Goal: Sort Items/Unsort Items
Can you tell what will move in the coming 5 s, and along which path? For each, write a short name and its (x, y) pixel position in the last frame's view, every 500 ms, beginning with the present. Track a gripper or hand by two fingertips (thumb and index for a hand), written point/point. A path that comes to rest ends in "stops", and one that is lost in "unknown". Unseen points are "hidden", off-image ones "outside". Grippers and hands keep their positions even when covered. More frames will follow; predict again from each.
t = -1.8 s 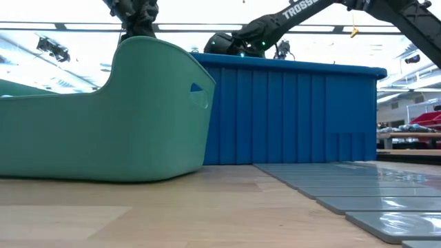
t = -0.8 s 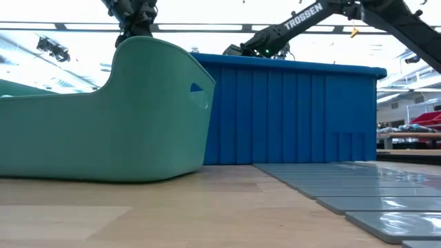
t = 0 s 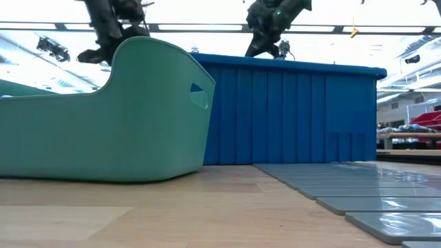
blue plastic bin: (265, 109) (256, 110) (249, 112) (242, 115) stops
grey slotted divider: hidden hidden hidden hidden hidden hidden hidden (241, 62) (255, 39) (214, 12) (209, 18)
robot's left gripper: (125, 79)/(125, 79) (146, 90)/(146, 90) (153, 77)/(153, 77) (166, 19)/(166, 18) (175, 17)/(176, 15) (176, 19)/(177, 15) (176, 19)/(177, 15) (177, 16)/(178, 13) stops
robot's right gripper: (246, 58)/(246, 58) (246, 54)/(246, 54) (241, 54)/(241, 54) (260, 72)/(261, 73) (256, 97)/(259, 100) (254, 108)/(254, 108) (253, 80)/(253, 80) (254, 49)/(254, 49) (259, 28)/(259, 28) outside outside

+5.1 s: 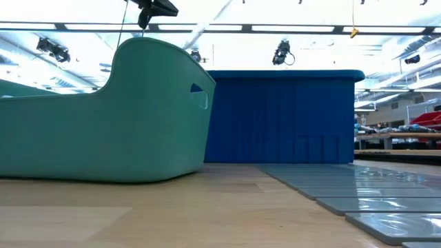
green plastic basket: (96, 121) (96, 121) (96, 121) (96, 121) (96, 121) (91, 118) (75, 106) (72, 103) stops
grey slotted divider: (210, 21) (274, 45) (327, 59) (333, 95) (338, 125) (324, 165) (318, 175) stops
hand on the right: outside outside outside outside outside outside outside outside outside (429, 17)/(433, 47) (435, 71)/(434, 93)
robot's left gripper: (178, 14)/(179, 11) (178, 14)/(179, 11) (178, 14)/(179, 11) (178, 15)/(178, 11) (178, 15)/(178, 12) (177, 15)/(178, 12) (176, 17)/(177, 15) (175, 25)/(176, 23) (147, 40)/(148, 36) (135, 41)/(136, 32) (129, 41)/(130, 32)
robot's right gripper: outside outside outside (420, 23)/(420, 23) (411, 61)/(421, 69) (345, 21)/(363, 48) outside/(290, 12) (248, 37)/(252, 46) (248, 89)/(253, 94) (252, 127)/(255, 129) (254, 138)/(256, 140)

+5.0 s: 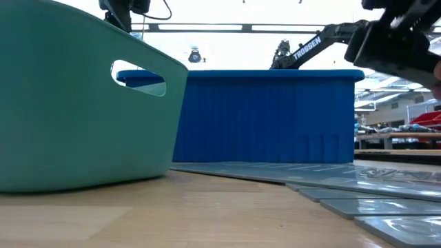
green plastic basket: (72, 103) (72, 103) (72, 103) (72, 103) (72, 103) (83, 107) (95, 115) (108, 123) (116, 127) stops
robot's left gripper: (129, 41)/(130, 32) (118, 20)/(116, 6) outside outside outside outside (150, 60)/(150, 60) outside outside outside outside
robot's right gripper: (254, 138)/(256, 140) (256, 147)/(257, 148) (247, 120)/(248, 121) (240, 98)/(241, 100) (240, 97)/(242, 99) (241, 94)/(242, 96) (239, 73)/(240, 76) (226, 12)/(224, 21) (198, 0)/(196, 13) (178, 3)/(181, 29) (234, 62)/(242, 69)

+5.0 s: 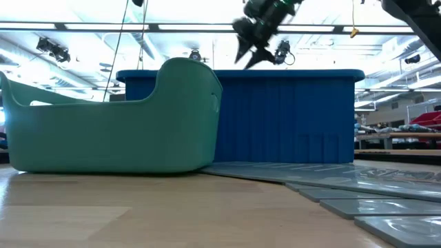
small red block: hidden hidden hidden hidden hidden (224, 41) (211, 50) (198, 58) hidden hidden hidden
robot's left gripper: outside outside (190, 1)/(190, 1) (191, 0)/(191, 0) outside outside outside outside outside outside outside
robot's right gripper: (234, 62)/(242, 69) (270, 105)/(282, 109) (275, 133)/(289, 136) (277, 147)/(290, 149) (276, 144)/(282, 146) (237, 63)/(239, 71) (200, 32)/(201, 45) (191, 33)/(196, 61) (192, 52)/(193, 53) (203, 83)/(203, 83) (208, 90)/(208, 90)

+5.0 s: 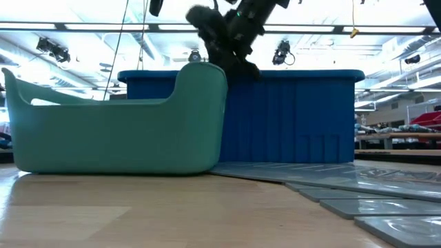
small red block: hidden hidden hidden hidden hidden hidden hidden (238, 54) (202, 64) (156, 77) hidden
robot's left gripper: outside outside outside outside outside outside outside outside outside (187, 5)/(187, 5) outside
robot's right gripper: (208, 90)/(208, 90) (227, 42)/(227, 42) (256, 94)/(260, 96) (264, 140)/(275, 141) (259, 145)/(272, 146) (262, 150)/(272, 150) (262, 132)/(272, 135) (239, 64)/(247, 75) (172, 10)/(181, 36) (130, 27)/(145, 66) (192, 10)/(204, 38)

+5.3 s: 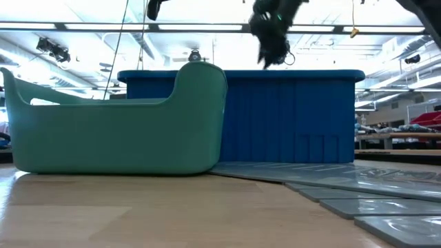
robot's left gripper: outside outside (188, 2)/(188, 2) (186, 9)/(186, 8) (186, 9)/(186, 8) (184, 2)/(184, 2) (177, 8)/(177, 7) (180, 11)/(180, 11) (179, 11)/(179, 11) (181, 10)/(181, 10) (204, 35)/(204, 35)
robot's right gripper: (257, 62)/(263, 69) (280, 110)/(281, 111) (293, 126)/(294, 128) (305, 144)/(304, 146) (305, 152)/(304, 152) (262, 100)/(264, 104) (197, 8)/(197, 19) outside/(177, 24) (195, 34)/(201, 53) (224, 98)/(230, 104) (240, 58)/(242, 62)

